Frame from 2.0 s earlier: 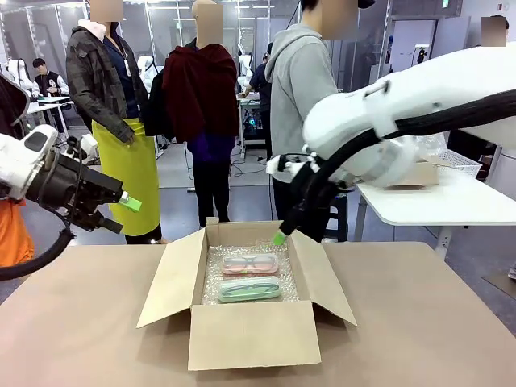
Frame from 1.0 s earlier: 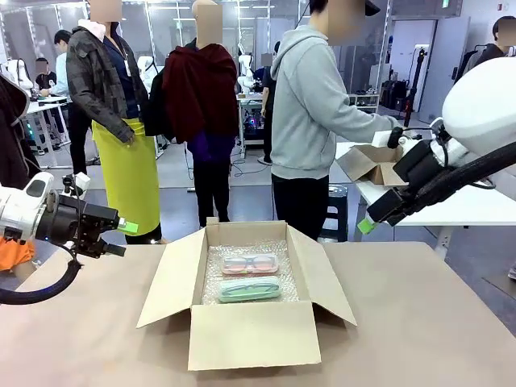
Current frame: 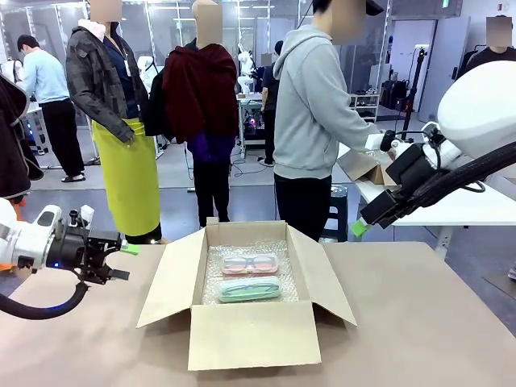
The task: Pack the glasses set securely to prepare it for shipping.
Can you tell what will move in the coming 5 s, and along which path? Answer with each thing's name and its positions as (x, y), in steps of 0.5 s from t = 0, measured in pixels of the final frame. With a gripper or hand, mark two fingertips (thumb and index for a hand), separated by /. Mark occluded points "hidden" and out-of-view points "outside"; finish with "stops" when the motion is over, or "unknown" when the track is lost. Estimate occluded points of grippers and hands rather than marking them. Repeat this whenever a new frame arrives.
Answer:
open cardboard box with glasses cases: (249, 292) (249, 292) (249, 292) (249, 292) (248, 291) (248, 291) (244, 292) (219, 300) (163, 295) (113, 299) (97, 300)
hand on the left: (394, 152)/(400, 158) (392, 153)/(397, 159) (391, 154)/(396, 159) (390, 153)/(394, 159) (385, 157)/(388, 163) (374, 169)/(374, 178) stops
robot's left gripper: (138, 251)/(129, 274) (144, 258)/(138, 282) (156, 261)/(153, 286) (162, 261)/(162, 280) (164, 261)/(164, 266) (165, 262)/(165, 263) (164, 263)/(164, 263) (136, 262)/(136, 263) (82, 258)/(82, 259) (28, 267)/(28, 267) (11, 267)/(11, 268)

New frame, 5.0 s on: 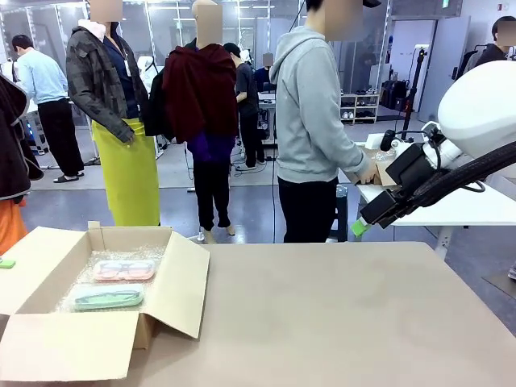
open cardboard box with bubble wrap: (381, 165) (381, 165) (381, 165) (380, 157) (373, 148) (331, 160) (282, 215) (259, 261) (254, 276) (250, 288) (250, 288)
hand on the left: (376, 170)/(373, 179) (376, 170)/(373, 179) (376, 170)/(373, 179) (363, 151)/(361, 160) (346, 135)/(344, 144) (289, 144)/(286, 156) (225, 169)/(218, 182) (206, 186)/(200, 195) (202, 206)/(195, 211) (206, 223)/(199, 225) (240, 225)/(234, 229)
hand on the right: outside outside outside outside outside outside (336, 190)/(346, 193) (304, 217)/(312, 217) (296, 216)/(303, 222) (293, 215)/(299, 224) (313, 207)/(317, 214)
robot's left gripper: (11, 267)/(11, 268) (11, 268)/(11, 269) (8, 259)/(9, 278) (3, 258)/(4, 279) outside outside (39, 206)/(31, 196) (47, 223)/(44, 205) stops

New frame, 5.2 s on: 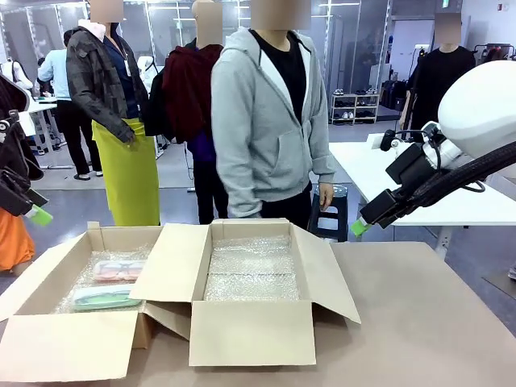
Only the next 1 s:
hand on the left: (254, 226)/(248, 231) (293, 208)/(286, 214) (325, 193)/(317, 202)

